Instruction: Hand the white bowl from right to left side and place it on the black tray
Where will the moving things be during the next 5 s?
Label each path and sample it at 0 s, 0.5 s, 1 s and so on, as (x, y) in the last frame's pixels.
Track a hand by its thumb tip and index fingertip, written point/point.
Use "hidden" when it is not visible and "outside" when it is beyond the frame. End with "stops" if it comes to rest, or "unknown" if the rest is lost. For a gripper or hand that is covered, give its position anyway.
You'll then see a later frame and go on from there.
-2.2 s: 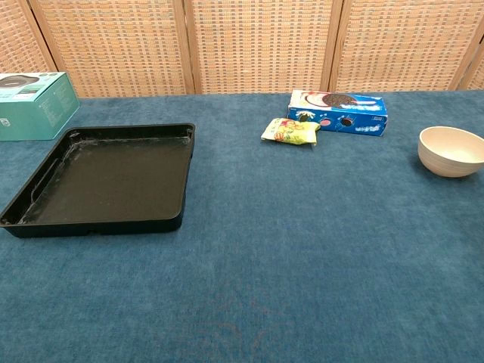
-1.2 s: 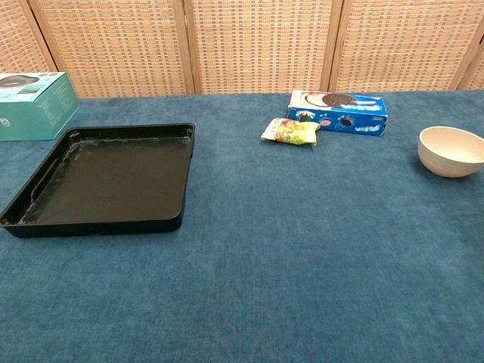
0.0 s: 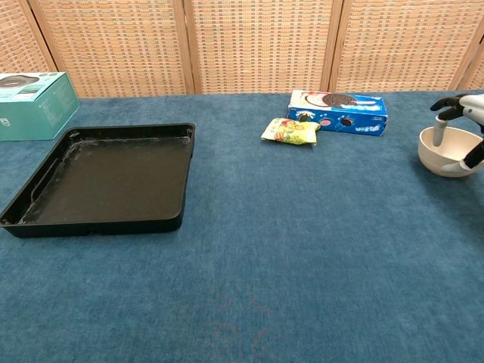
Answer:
white bowl: (452, 151) (452, 151) (454, 150) (446, 138) (370, 121) (313, 135) (264, 157) (254, 174) stops
right robot hand: (442, 168)/(436, 144) (457, 172)/(455, 152) (456, 172)/(460, 159) (444, 160)/(448, 149) (371, 142)/(373, 129) (315, 156)/(317, 143) (265, 178)/(267, 166) (276, 197)/(249, 154) (333, 165)/(299, 94) (482, 153)/(466, 78) outside

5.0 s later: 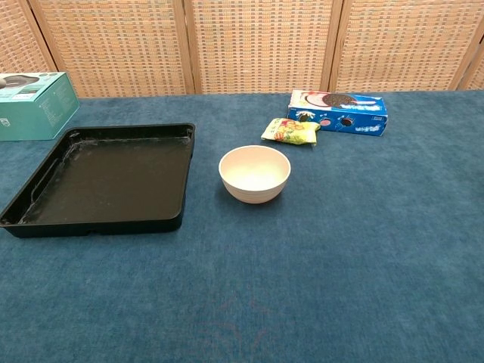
white bowl: (254, 174) (254, 174) (254, 174) (254, 174) (254, 174) (248, 162) (203, 132) (131, 137) (104, 156) (102, 150) (88, 156)
left robot hand: (0, 181)/(24, 80) (76, 155)/(106, 82) (165, 162)/(186, 132) (211, 187)/(228, 166) (227, 197)/(239, 182) (227, 191)/(230, 177) (185, 162)/(184, 150) (117, 168)/(112, 155) (91, 185)/(89, 174) (87, 177)/(114, 132) (77, 177)/(111, 115)

